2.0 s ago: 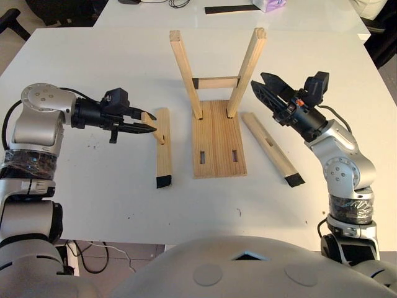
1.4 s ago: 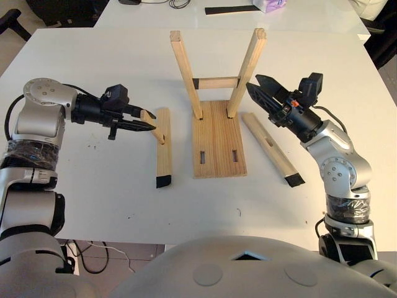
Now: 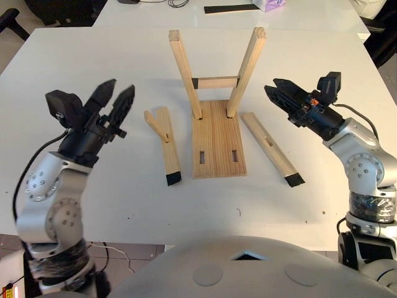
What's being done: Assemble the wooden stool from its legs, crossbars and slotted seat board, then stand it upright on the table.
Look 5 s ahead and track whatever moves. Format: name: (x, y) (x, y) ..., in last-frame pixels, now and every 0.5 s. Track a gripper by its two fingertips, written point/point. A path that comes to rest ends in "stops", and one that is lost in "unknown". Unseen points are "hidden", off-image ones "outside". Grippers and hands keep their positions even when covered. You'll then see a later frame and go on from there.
wooden leg with black tip: (169, 146) (169, 146) (169, 146) (169, 146) (169, 146) (169, 146) (169, 146) (169, 146) (156, 117) (144, 63) (146, 23)
short wooden crossbar: (156, 127) (156, 127) (157, 127) (157, 127) (157, 127) (157, 127) (157, 127) (159, 126) (143, 99) (123, 41) hidden
left gripper: (115, 79)/(134, 85) (95, 62)/(114, 54) (98, 61)/(116, 52) (116, 79)/(131, 71) (133, 159)/(152, 153) (153, 157)/(172, 155) (160, 146)/(185, 145) (164, 161)/(181, 160) (148, 142)/(165, 141) (134, 97)/(154, 96) (134, 47)/(157, 51)
right gripper: (264, 86)/(274, 79) (253, 79)/(261, 72) (246, 81)/(254, 73) (243, 84)/(249, 76) (256, 94)/(263, 88) (249, 101)/(254, 93) (246, 102)/(253, 96) (249, 109)/(255, 102) (251, 95)/(258, 90) (250, 80)/(258, 75) (253, 48)/(262, 46)

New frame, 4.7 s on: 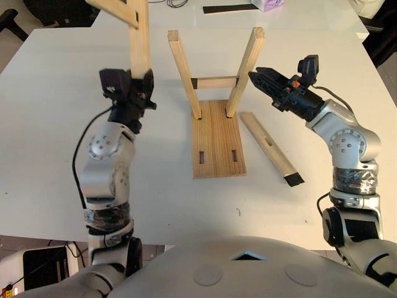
wooden leg with black tip: (140, 32) (150, 17) (168, 8) (213, 27) (227, 34) (237, 38) (245, 41) (249, 51) (252, 70) (255, 92) (259, 114)
short wooden crossbar: (113, 8) hidden hidden hidden (220, 3) (222, 6) (220, 8) (209, 24) (207, 54) (213, 87) (219, 120)
left gripper: (129, 70)/(151, 69) (137, 31)/(161, 39) (151, 9)/(176, 26) (186, 48)/(205, 72) (194, 65)/(211, 89) (200, 69)/(216, 93) (205, 72)/(220, 96) (189, 90)/(203, 110) (148, 100)/(162, 110) (98, 97)/(112, 95) (49, 95)/(63, 81)
right gripper: (248, 73)/(256, 68) (257, 32)/(265, 30) (264, 0)/(273, 0) outside outside outside outside (267, 9)/(267, 0) (263, 32)/(262, 21) (257, 70)/(255, 56) (250, 109)/(247, 91)

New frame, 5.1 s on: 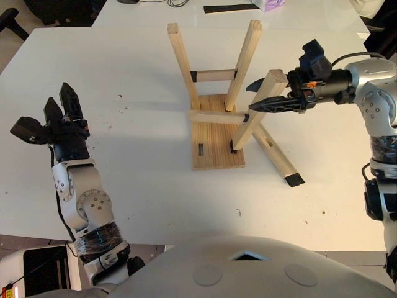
wooden leg with black tip: (257, 111) (252, 120) (252, 122) (250, 121) (250, 117) stops
short wooden crossbar: (218, 117) (213, 129) (212, 127) (210, 127) (209, 122) stops
slotted wooden leg with black tip: (272, 149) (272, 149) (272, 149) (272, 149) (272, 149) (272, 149) (272, 149) (272, 149) (271, 142) (295, 46) hidden
left gripper: (51, 97)/(65, 82) (62, 104)/(76, 89) (85, 98)/(100, 87) (96, 95)/(112, 85) (93, 97)/(108, 87) (91, 101)/(106, 90) (87, 118)/(102, 106) (84, 134)/(98, 122) (82, 127)/(95, 114) (66, 76)/(78, 60) outside
right gripper: (249, 107)/(246, 89) (242, 124)/(239, 104) (242, 127)/(239, 107) (240, 127)/(238, 107) (246, 124)/(247, 100) (261, 132)/(266, 109) (267, 147)/(277, 128) (274, 162)/(288, 147) (275, 156)/(287, 145) (293, 72)/(303, 67) outside

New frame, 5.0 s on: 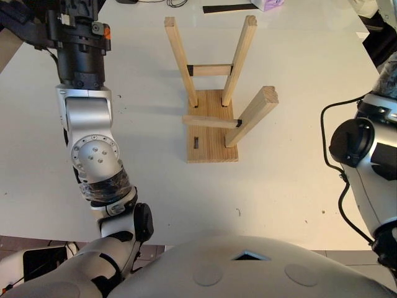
slotted wooden leg with black tip: hidden hidden hidden hidden hidden (307, 17) (288, 22) (249, 32) (226, 32) (203, 31) (185, 55)
left gripper: outside outside outside outside outside outside (155, 0)/(236, 0) (208, 0)/(276, 0) (208, 0)/(274, 1) (208, 0)/(271, 1) (191, 29)/(237, 34)
right gripper: outside outside outside outside outside (305, 13)/(304, 0) (294, 53)/(298, 17) (272, 83)/(268, 39) (267, 85)/(262, 41) (262, 87)/(257, 43) (282, 58)/(284, 29)

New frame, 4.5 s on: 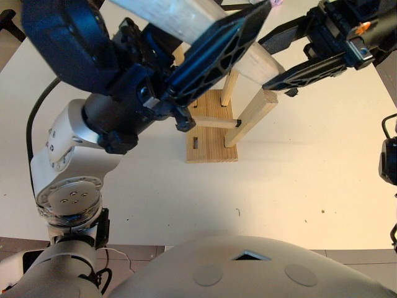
wooden seat board with two braced legs: (212, 104) (212, 104) (212, 104) (212, 104) (211, 105) (211, 108) (213, 112) (213, 112) (213, 112) (212, 111) (208, 113)
wooden leg with black tip: (252, 117) (252, 117) (252, 117) (252, 117) (253, 117) (256, 120) (266, 121) (263, 123) (262, 123) (261, 123) (259, 124)
short wooden crossbar: (211, 122) (211, 122) (211, 122) (211, 122) (212, 122) (215, 127) (224, 132) (221, 132) (220, 132) (218, 131) (216, 133)
slotted wooden leg with black tip: (203, 31) (185, 55) (166, 79) (148, 103) (159, 116) (164, 127) (172, 128) (170, 123) (175, 125) (178, 126) (177, 131)
left gripper: (208, 0)/(271, 1) (191, 29)/(237, 34) (175, 58)/(203, 66) (158, 87)/(169, 99) (171, 101)/(181, 114) (178, 113)/(186, 129) (188, 116)/(194, 133) (186, 113)/(191, 131) (193, 115)/(196, 133) (195, 117)/(199, 135) (193, 120)/(198, 139)
right gripper: (262, 87)/(257, 43) (282, 58)/(284, 29) (303, 29)/(311, 14) (323, 0)/(338, 0) (315, 0)/(333, 0) (305, 0)/(322, 0) (300, 1)/(318, 0) (291, 9)/(308, 0) (288, 13)/(303, 0) (280, 17)/(294, 0) (263, 4)/(279, 0)

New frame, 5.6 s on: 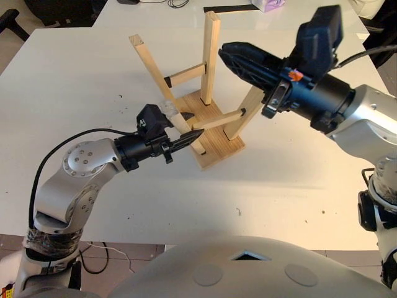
wooden seat board with two braced legs: (198, 109) (198, 107) (197, 109) (195, 111) (195, 112) (195, 112) (197, 110) (200, 110) (204, 107) stops
wooden leg with black tip: (251, 106) (255, 99) (253, 101) (252, 102) (251, 103) (252, 102) (253, 102) (250, 112) (247, 114) stops
short wooden crossbar: (218, 120) (221, 117) (219, 119) (219, 120) (218, 122) (219, 120) (220, 121) (213, 127) (210, 126) stops
slotted wooden leg with black tip: (184, 128) (189, 125) (188, 125) (186, 127) (185, 131) (187, 129) (189, 128) (178, 129) (173, 123) stops
left gripper: (194, 114)/(204, 130) (199, 112)/(210, 127) (198, 113)/(208, 128) (196, 115)/(207, 129) (195, 117)/(207, 131) (197, 117)/(208, 132) (199, 116)/(209, 131) (191, 120)/(198, 138) (184, 119)/(192, 141) (184, 109)/(189, 135) (146, 120)/(160, 140)
right gripper: (218, 52)/(223, 44) (206, 121)/(209, 118) (206, 84)/(210, 80) (203, 118)/(206, 115) (203, 121)/(207, 118) (207, 120)/(210, 117) outside (286, 58)/(289, 55) (283, 52)/(286, 49) (285, 53)/(288, 50) (300, 79)/(303, 77)

